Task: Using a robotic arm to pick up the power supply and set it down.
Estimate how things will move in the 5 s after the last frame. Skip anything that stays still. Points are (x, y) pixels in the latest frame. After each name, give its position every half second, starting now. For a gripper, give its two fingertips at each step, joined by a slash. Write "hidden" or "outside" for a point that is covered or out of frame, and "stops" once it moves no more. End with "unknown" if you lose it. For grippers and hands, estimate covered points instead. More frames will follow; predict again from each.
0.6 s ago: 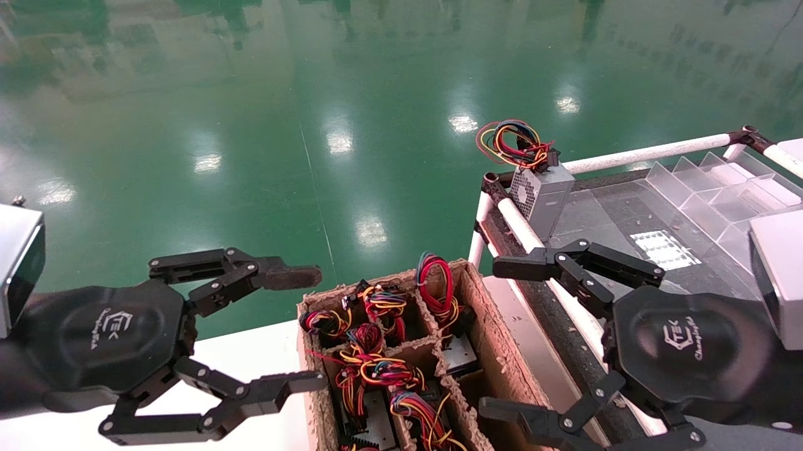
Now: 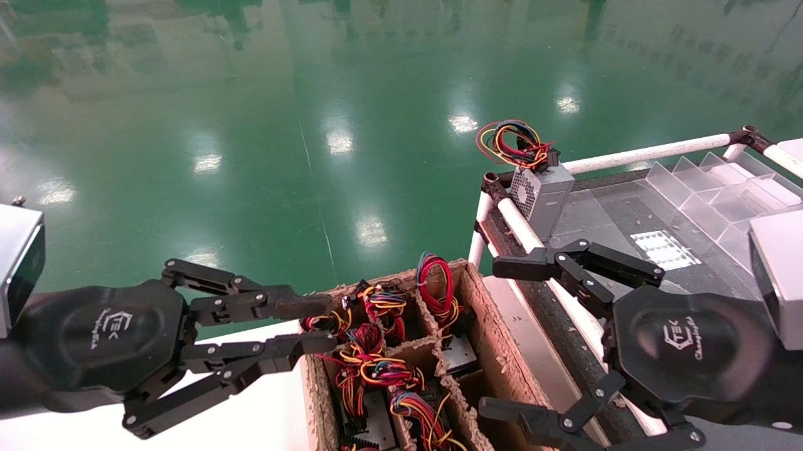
grey power supply with coloured cables: (453, 347) (453, 347) (453, 347) (453, 347) (453, 347) (453, 347) (453, 347) (453, 346) (453, 342) (467, 292) (512, 160)
robot's left gripper: (333, 348)/(331, 302) (335, 330)/(334, 319) (335, 332)/(334, 317) (332, 353)/(329, 298) (321, 386)/(317, 275) (311, 402)/(308, 265) stops
robot's right gripper: (508, 410)/(511, 300) (508, 410)/(511, 300) (508, 404)/(512, 297) (491, 334)/(508, 268) (461, 300)/(478, 250) (445, 287)/(461, 242) (441, 287)/(452, 254) (438, 285)/(443, 271) (441, 268)/(443, 263) (471, 188)/(473, 185) (567, 6)/(571, 2)

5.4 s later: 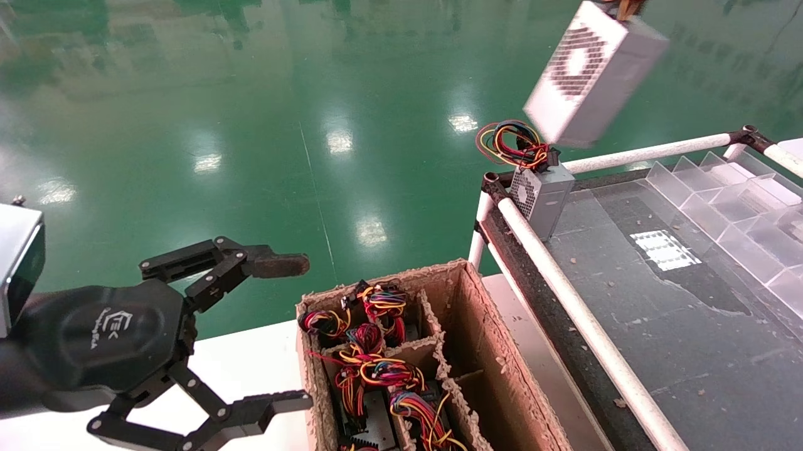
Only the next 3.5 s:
grey power supply with coloured cables: (597, 69) (665, 115) (604, 155) (588, 164) (572, 172) stops
robot's right gripper: outside outside (634, 54)/(638, 51) (593, 73)/(596, 70) (579, 87)/(584, 82) (583, 99)/(598, 84) (595, 67)/(633, 40) (599, 72)/(647, 35)

